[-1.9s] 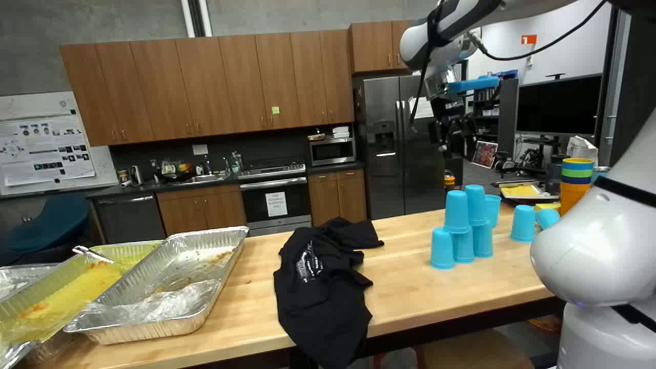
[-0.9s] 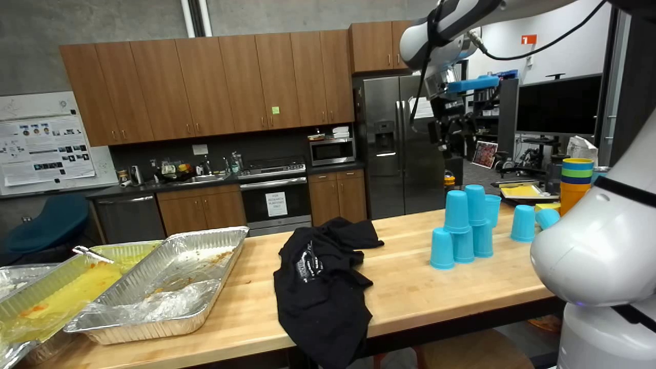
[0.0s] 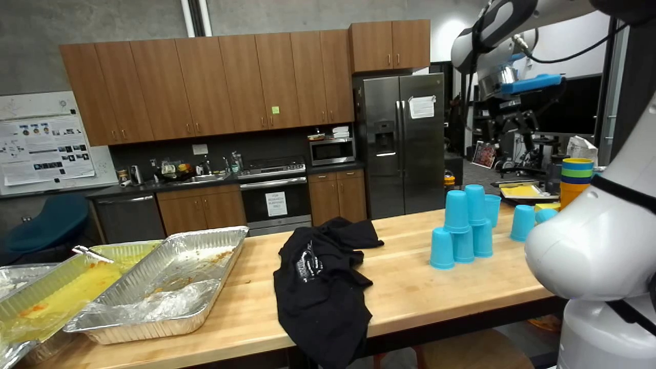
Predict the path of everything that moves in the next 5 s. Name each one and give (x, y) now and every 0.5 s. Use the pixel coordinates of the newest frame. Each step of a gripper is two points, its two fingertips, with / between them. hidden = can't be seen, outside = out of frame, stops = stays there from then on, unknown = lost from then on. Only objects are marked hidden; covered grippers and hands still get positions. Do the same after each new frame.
gripper: (529, 152)/(502, 159) (584, 141)/(554, 148) (587, 149)/(561, 155) (571, 159)/(553, 165) (554, 161)/(541, 167) (550, 160)/(531, 168) (548, 162)/(526, 169) (525, 168)/(508, 174) (526, 158)/(517, 162) (532, 150)/(525, 153) (529, 160)/(533, 161)

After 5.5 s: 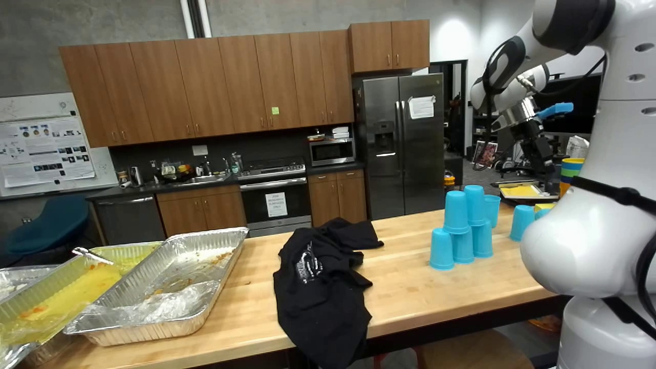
gripper: (541, 172)/(552, 174) (538, 173)/(546, 175) (538, 176)/(549, 180) (540, 179)/(554, 184) (549, 177)/(566, 182) (543, 184)/(560, 189) (543, 188)/(559, 193) (540, 190)/(556, 195) (532, 194)/(548, 199) (531, 200)/(547, 205) (530, 201)/(546, 207)

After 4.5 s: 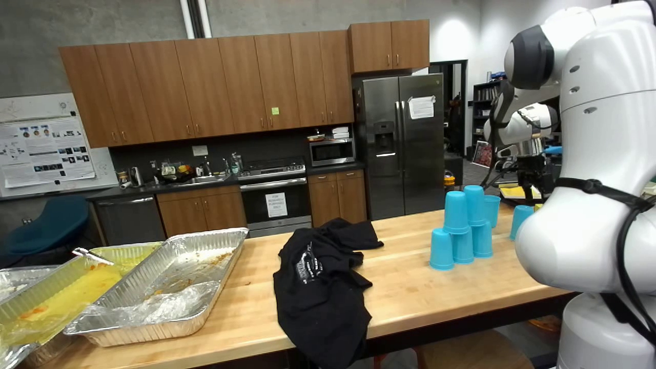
gripper: (531, 199)/(547, 204) (530, 201)/(546, 207) (528, 203)/(544, 209) (525, 204)/(541, 211) (523, 206)/(539, 212) (522, 207)/(538, 213) (522, 207)/(538, 214) (523, 208)/(538, 215) stops

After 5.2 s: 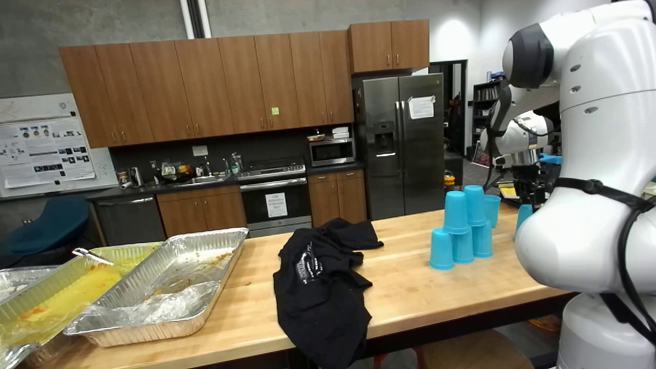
blue plastic cup: (527, 223) (537, 210) (542, 193) (534, 185) (529, 180) (530, 177) (524, 177) (508, 178) (496, 178) (497, 173) (497, 159)
gripper: (528, 209)/(538, 214) (539, 196)/(548, 200) (544, 178)/(550, 182) (534, 169)/(541, 173) (529, 166)/(534, 169) (532, 162)/(535, 166) (532, 163)/(535, 167) (516, 165)/(512, 168) (503, 165)/(495, 169) (505, 160)/(497, 164) (506, 139)/(499, 143)

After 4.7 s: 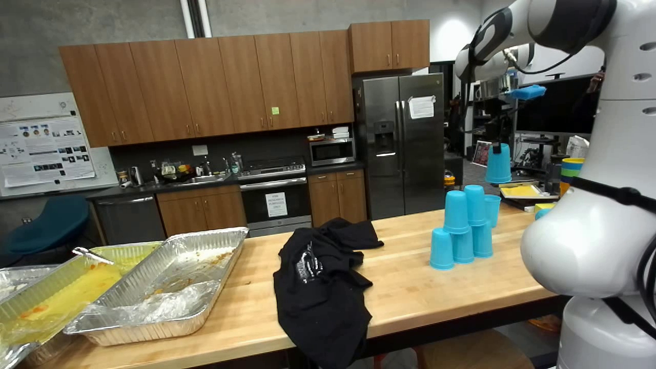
blue plastic cup: (498, 164) (497, 155) (495, 153) (485, 155) (480, 154) (480, 153) (478, 159) (477, 163) (477, 163) (474, 161) (470, 158)
gripper: (506, 150)/(498, 154) (504, 137)/(497, 141) (504, 138)/(497, 142) (492, 144)/(482, 147) (491, 142)/(475, 144) (491, 142)/(474, 144) (489, 149)/(474, 150) (489, 151)/(474, 152) (489, 153)/(474, 153) (489, 142)/(476, 143) (483, 137)/(471, 137)

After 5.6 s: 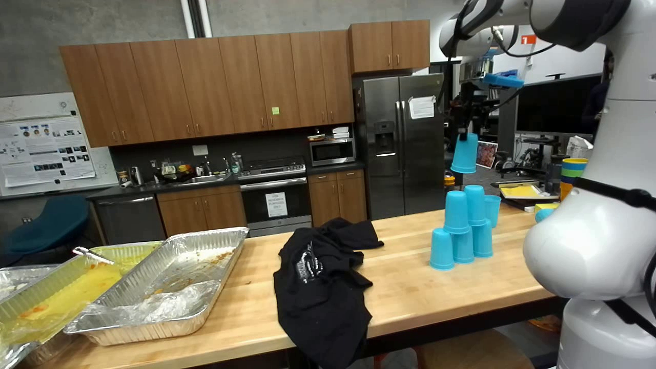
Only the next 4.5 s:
blue plastic cup: (465, 154) (470, 157) (473, 153) (474, 158) (472, 171) (468, 169) (465, 168) (463, 166) stops
gripper: (475, 141)/(464, 142) (480, 143)/(469, 144) (482, 140)/(472, 142) (484, 144)/(474, 145) (479, 158)/(470, 160) (475, 156)/(466, 158) (473, 152)/(463, 154) (470, 152)/(460, 153) (470, 152)/(459, 154) (472, 147)/(462, 148)

